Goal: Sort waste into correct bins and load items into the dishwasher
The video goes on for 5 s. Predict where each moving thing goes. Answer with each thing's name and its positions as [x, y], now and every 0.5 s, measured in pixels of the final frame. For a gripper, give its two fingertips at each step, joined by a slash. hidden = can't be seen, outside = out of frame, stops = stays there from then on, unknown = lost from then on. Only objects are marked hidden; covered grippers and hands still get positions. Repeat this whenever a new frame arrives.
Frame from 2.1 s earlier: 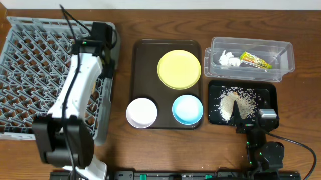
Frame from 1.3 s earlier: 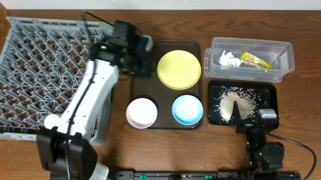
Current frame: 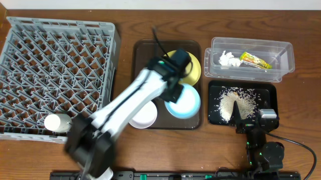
light blue bowl: [183, 101] [120, 60] [81, 37] [83, 41] [91, 49] [96, 57] hidden [98, 57] [98, 57] [98, 57] hidden
pale pink bowl: [141, 113] [141, 113] [141, 113] [141, 113] [141, 113] [141, 113] [141, 113] [144, 113] [144, 105] [101, 67] [61, 71]
left gripper: [169, 93]/[173, 96] [107, 57]/[110, 60] [69, 35]/[71, 38] [73, 36]/[75, 39] [84, 46]/[87, 50] [100, 71]/[112, 74] [117, 94]/[134, 96] [128, 108]/[138, 108] [131, 103]/[135, 103] [90, 69]/[93, 71] [48, 70]/[51, 73]

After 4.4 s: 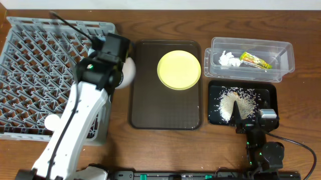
pale pink bowl: [120, 73] [64, 67] [67, 74] [78, 78] hidden hidden [93, 92] [93, 92] hidden [93, 92] [93, 92]
yellow plate: [179, 69] [179, 69] [179, 69] [179, 69] [179, 69] [179, 69] [179, 72] [162, 76] [94, 43] [57, 50] [64, 56]
left gripper: [109, 75]/[113, 76] [51, 67]/[53, 70] [55, 72]/[57, 76] [63, 79]/[66, 83] [88, 83]/[104, 86] [123, 78]/[141, 81] [154, 72]/[165, 74] [142, 71]/[146, 73] [79, 39]/[82, 42] [42, 37]/[45, 40] [55, 44]/[59, 47]

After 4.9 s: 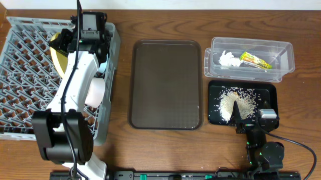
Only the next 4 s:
left gripper: [49, 43]/[52, 45] [80, 46]/[86, 54] [112, 60]/[125, 71] [117, 81]/[141, 86] [92, 85]/[121, 86] [88, 91]/[117, 92] [87, 96]/[115, 97] [91, 100]/[118, 100] [93, 101]/[119, 101]

